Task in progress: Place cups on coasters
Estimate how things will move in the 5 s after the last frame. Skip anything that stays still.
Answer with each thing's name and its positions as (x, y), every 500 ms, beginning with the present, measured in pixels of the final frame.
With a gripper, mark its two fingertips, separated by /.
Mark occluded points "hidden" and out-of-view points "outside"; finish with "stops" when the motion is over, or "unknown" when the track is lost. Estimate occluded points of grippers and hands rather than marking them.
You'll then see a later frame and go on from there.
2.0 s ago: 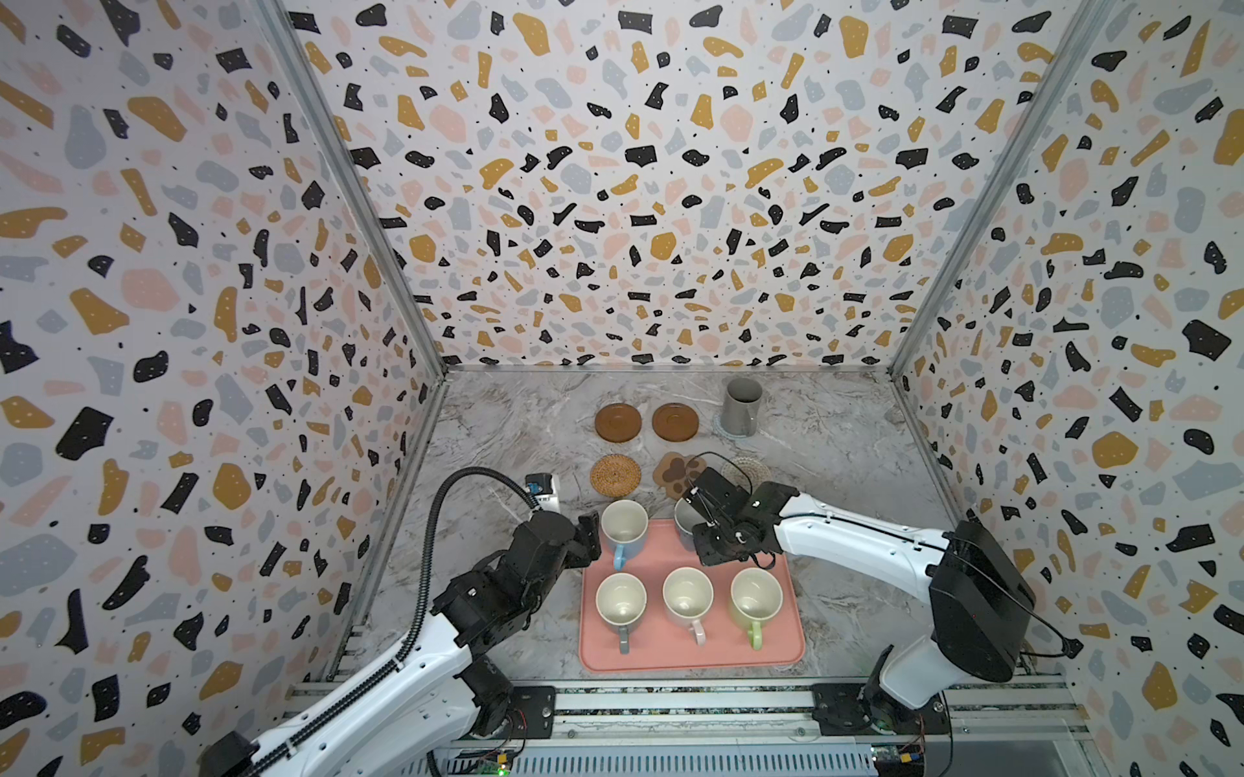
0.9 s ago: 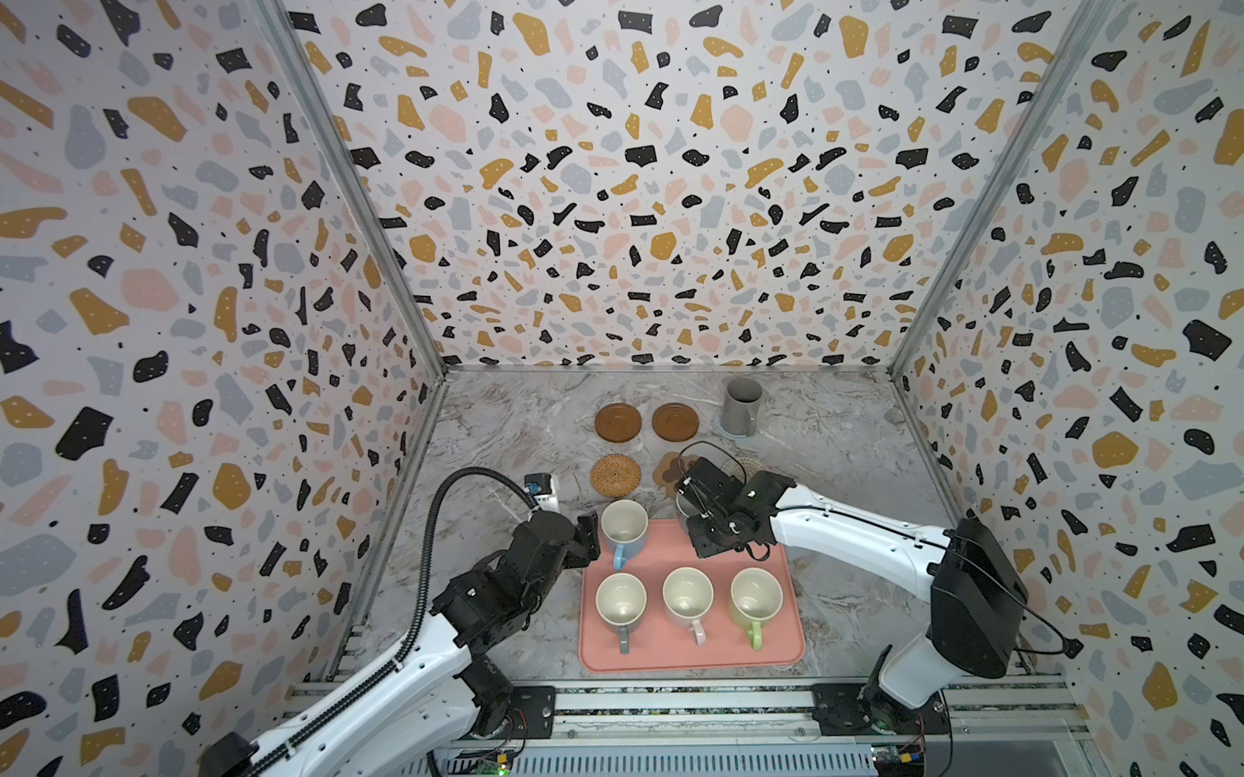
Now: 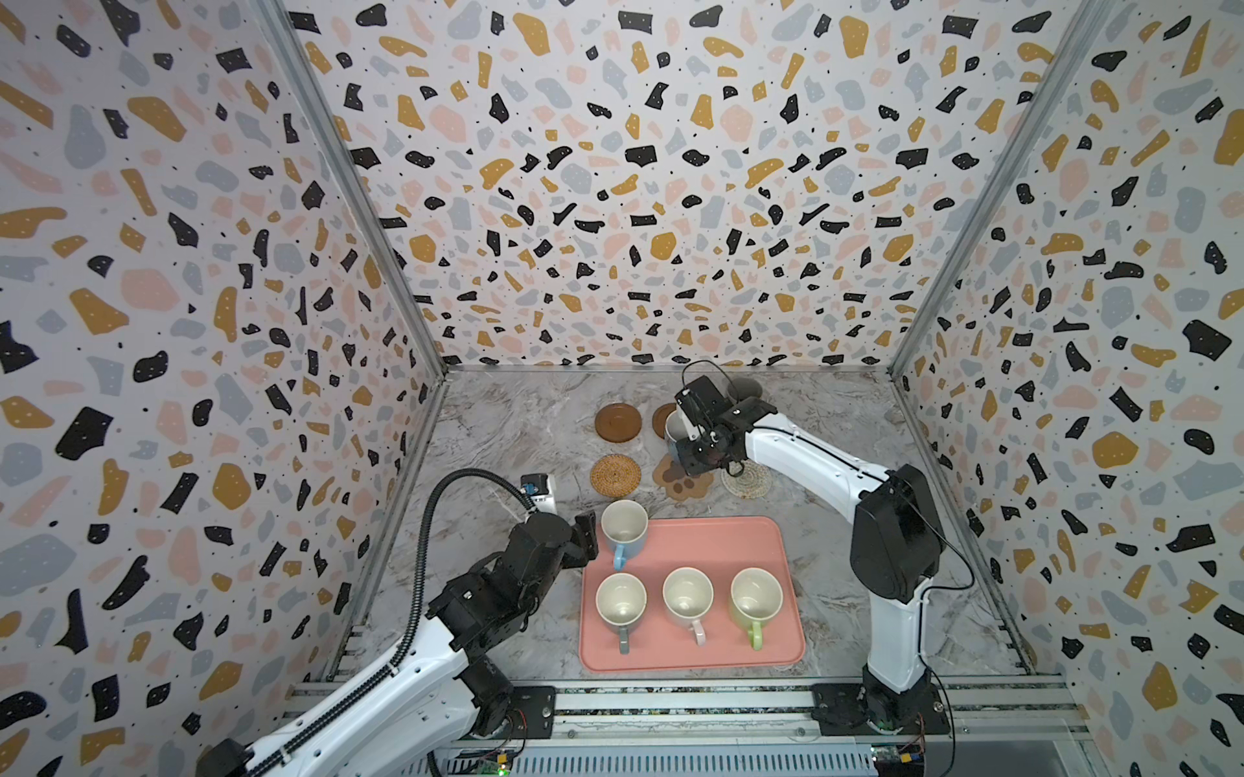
blue patterned mug: (682, 431) (684, 408) stops
right gripper: (688, 453)/(698, 447) (689, 426)/(699, 421) (687, 420)/(697, 416) (685, 419)/(695, 415) (684, 418)/(694, 414) (684, 418)/(694, 414) (684, 418)/(694, 414) (683, 418)/(695, 413) (685, 413)/(701, 406) (704, 411)/(718, 409) (740, 432)/(749, 440)

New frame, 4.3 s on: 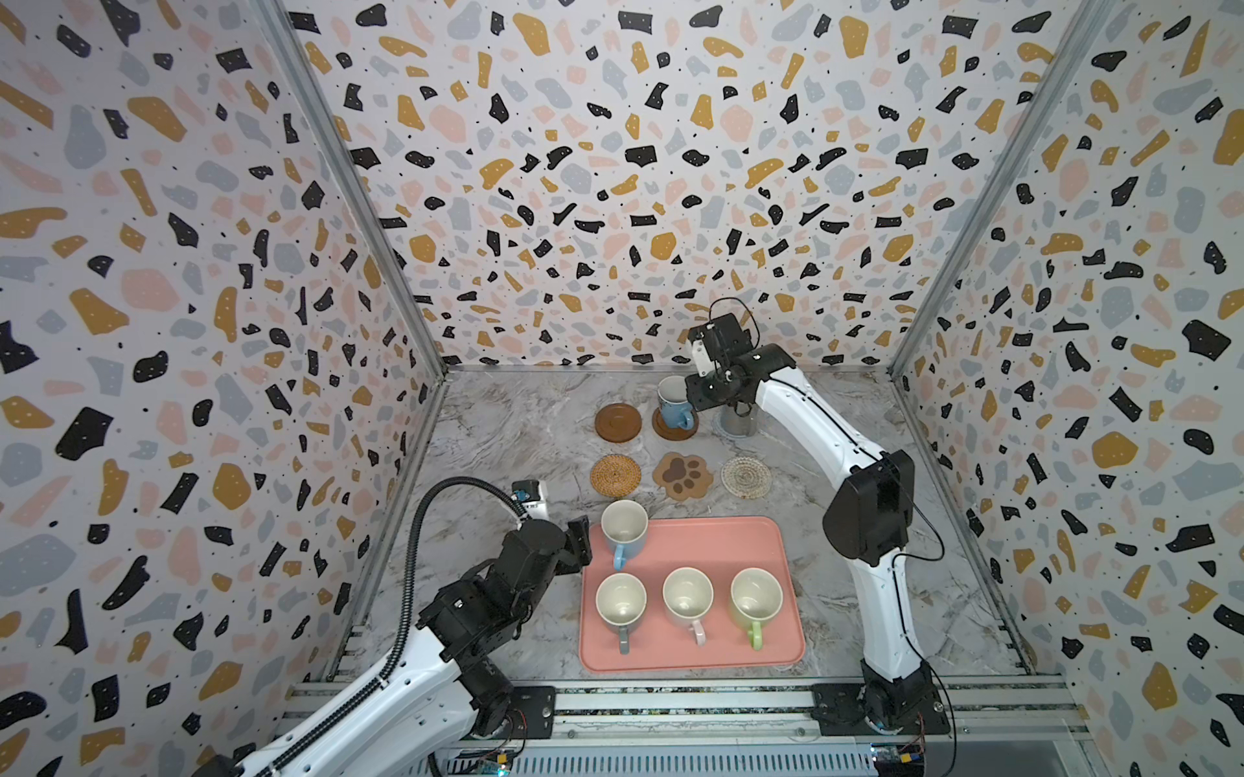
left gripper: (581, 519)/(587, 559) (595, 525)/(600, 560) (609, 531)/(613, 561) (620, 537)/(625, 561) (621, 541)/(628, 561) (622, 546)/(632, 561) (622, 549)/(632, 560) (623, 548)/(631, 556) (624, 544)/(632, 552) (621, 518)/(629, 525) (612, 458)/(622, 462)
right gripper: (690, 402)/(706, 396) (725, 424)/(737, 427) (761, 445)/(768, 459) (789, 462)/(793, 484) stops

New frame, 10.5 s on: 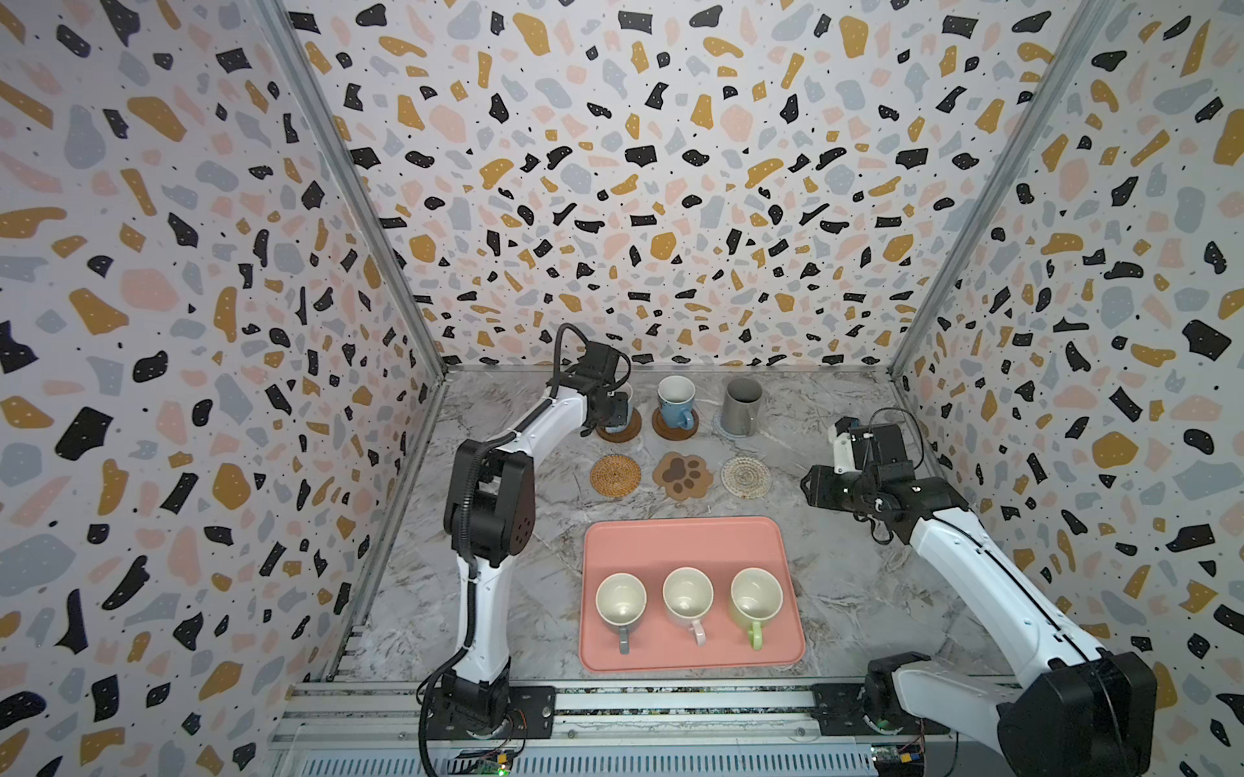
left gripper: (601, 420)/(620, 422) (603, 420)/(626, 420) (604, 410)/(624, 412) (599, 408)/(608, 425) (589, 426)/(595, 451) (586, 435)/(591, 463) (584, 443)/(589, 471) (583, 449)/(587, 478) stops
right gripper: (805, 476)/(809, 501) (805, 476)/(809, 501) (805, 476)/(809, 501) (812, 484)/(816, 509) (770, 549)/(777, 579) (757, 584)/(769, 605) (751, 611)/(767, 621) (746, 633)/(765, 633) stops

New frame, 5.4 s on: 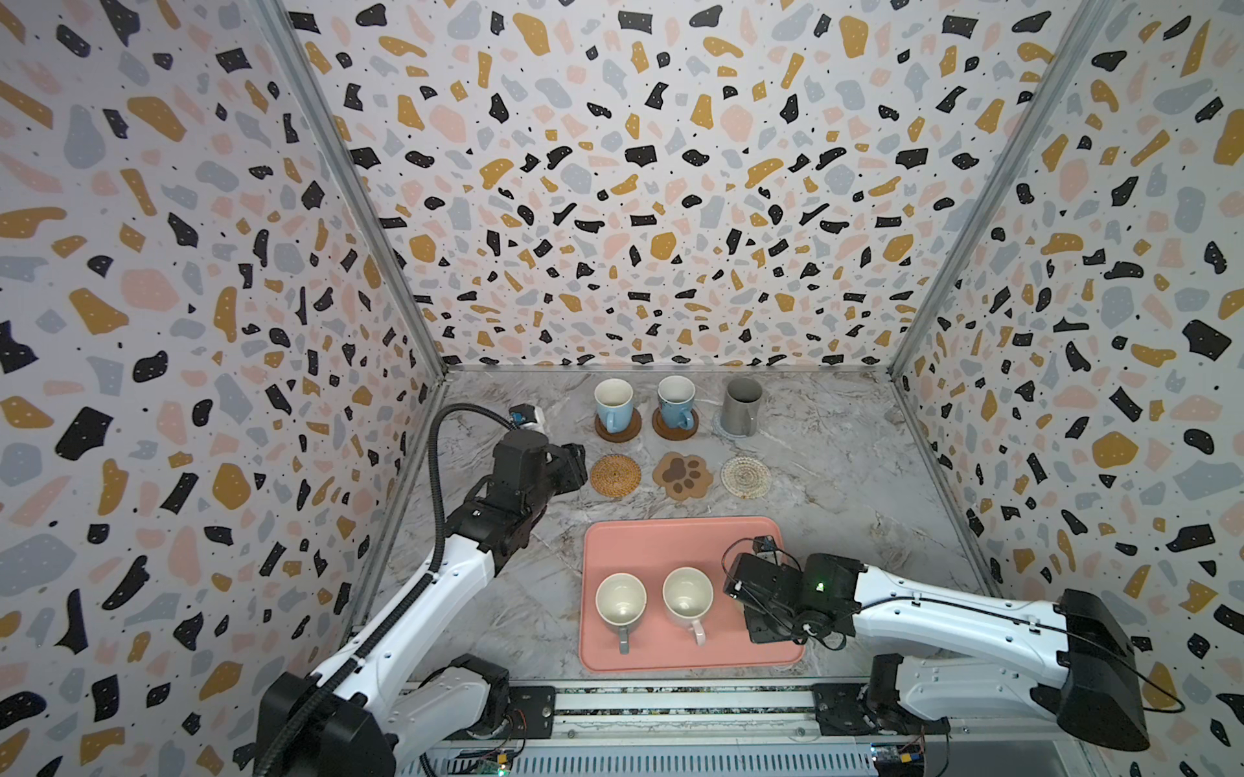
light green mug: hidden (752, 554) (759, 497) (761, 460) (755, 451) (753, 453) stops
left gripper: (577, 449)/(581, 482) (577, 449)/(581, 482) (577, 449)/(581, 482) (577, 450)/(581, 483) (577, 455)/(581, 488) (577, 461)/(581, 494) (577, 462)/(581, 495) (577, 462)/(581, 495) (577, 462)/(581, 495) (576, 465)/(580, 498) (596, 501)/(596, 536)
right gripper: (750, 616)/(760, 616) (750, 581)/(760, 581) (759, 525)/(769, 525) (761, 485)/(771, 485) (757, 473)/(767, 473) (755, 473)/(764, 473) (754, 476)/(764, 476) (753, 477)/(764, 476) (749, 478)/(769, 476) (753, 467)/(773, 471) (762, 456)/(778, 467)

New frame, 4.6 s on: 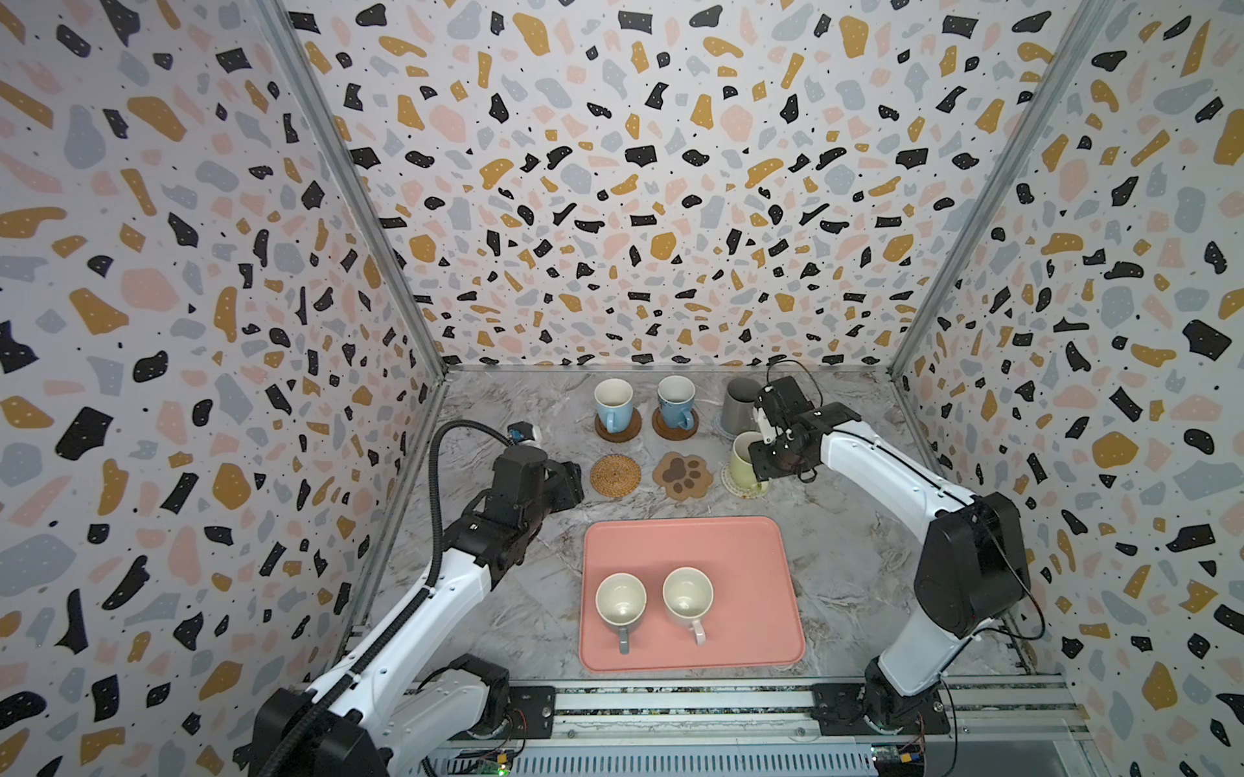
left gripper: (575, 466)/(579, 499) (602, 510)/(601, 545) (628, 554)/(622, 591) (647, 596)/(635, 640) (635, 632)/(620, 690) (626, 650)/(621, 706) (626, 645)/(630, 692) (626, 637)/(640, 662) (624, 633)/(634, 641) (622, 625)/(632, 633) (627, 580)/(637, 588)
right gripper: (754, 464)/(774, 470) (765, 455)/(778, 467) (775, 445)/(783, 463) (783, 438)/(787, 461) (784, 442)/(788, 465) (786, 443)/(790, 467) (788, 445)/(792, 470) (791, 449)/(795, 474) (797, 456)/(801, 482) stops

